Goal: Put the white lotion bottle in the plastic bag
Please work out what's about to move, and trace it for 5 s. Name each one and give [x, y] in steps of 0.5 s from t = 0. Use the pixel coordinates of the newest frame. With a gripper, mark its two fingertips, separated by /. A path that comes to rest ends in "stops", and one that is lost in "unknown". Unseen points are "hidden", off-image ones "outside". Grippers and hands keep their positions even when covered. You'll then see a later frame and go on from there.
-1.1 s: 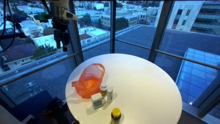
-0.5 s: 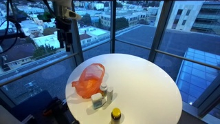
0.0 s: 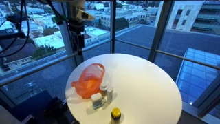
white lotion bottle: [110, 95] [110, 95] [110, 95] [110, 95] [110, 95] [110, 95] [112, 95] [113, 94] [110, 77] [99, 67] [94, 65]
gripper: [79, 55]/[75, 52] [94, 67]/[91, 61] [107, 79]/[102, 71] [109, 80]/[104, 72] [111, 88]/[106, 78] [113, 95]/[107, 85] [113, 97]/[109, 91] [113, 93]/[111, 89] [110, 75]/[108, 73] [99, 65]/[97, 63] [93, 64]/[91, 62]

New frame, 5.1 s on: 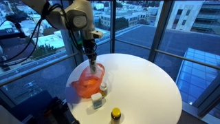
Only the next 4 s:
white lotion bottle: [93, 65] [96, 70] [101, 72] [107, 72] [113, 72] [116, 73] [117, 74] [117, 76] [117, 77]
orange plastic bag: [89, 81] [89, 81] [93, 80] [99, 78] [105, 76] [108, 77] [110, 77] stops
gripper: [93, 65]/[91, 63] [96, 71]/[94, 69] [101, 75]/[99, 72] [109, 73]/[107, 71] [113, 74]/[111, 72] [117, 75]/[115, 73] [118, 76]/[116, 74] [118, 78]/[116, 75] [120, 74]/[115, 67]

